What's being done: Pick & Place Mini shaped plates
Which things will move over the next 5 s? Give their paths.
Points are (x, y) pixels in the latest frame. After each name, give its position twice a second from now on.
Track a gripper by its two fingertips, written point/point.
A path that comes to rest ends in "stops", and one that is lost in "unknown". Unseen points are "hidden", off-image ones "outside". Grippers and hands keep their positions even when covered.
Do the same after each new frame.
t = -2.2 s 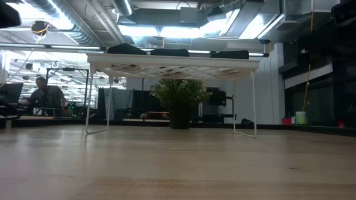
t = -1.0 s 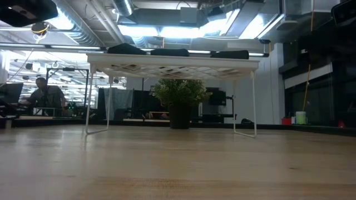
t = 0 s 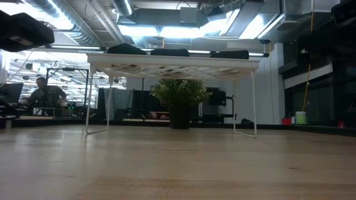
black oval mini plate: hidden hidden hidden (41, 58) (120, 26) (192, 5) (214, 8) (219, 14) (222, 24) (226, 35) (229, 43)
robot's left gripper: outside outside outside (46, 39)/(45, 39) outside outside outside (208, 12)/(208, 12) (214, 19)/(214, 19) (217, 32)/(217, 32) (216, 42)/(216, 42)

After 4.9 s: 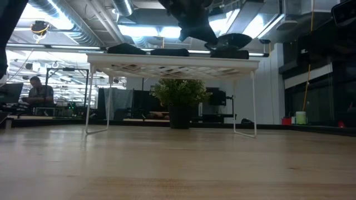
robot's left gripper: (216, 43)/(216, 42) (215, 43)/(217, 41) (218, 30)/(219, 28) outside outside outside outside outside outside outside outside

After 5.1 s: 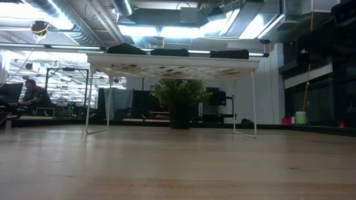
black square mini plate: (1, 119) (1, 119) (2, 121) (2, 125) (10, 126) (91, 25) (149, 0) (165, 4) (169, 26) (170, 44) (171, 47)
robot's left gripper: outside outside outside outside outside outside outside outside (165, 23)/(165, 23) (170, 48)/(170, 48) (170, 48)/(170, 47)

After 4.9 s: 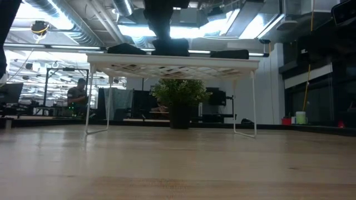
robot's left gripper: (170, 48)/(170, 48) (167, 46)/(166, 45) (155, 23)/(154, 22) (126, 16)/(124, 12) (99, 35)/(96, 30) (89, 50)/(85, 46) (90, 45)/(85, 41) (96, 51)/(93, 48) stops

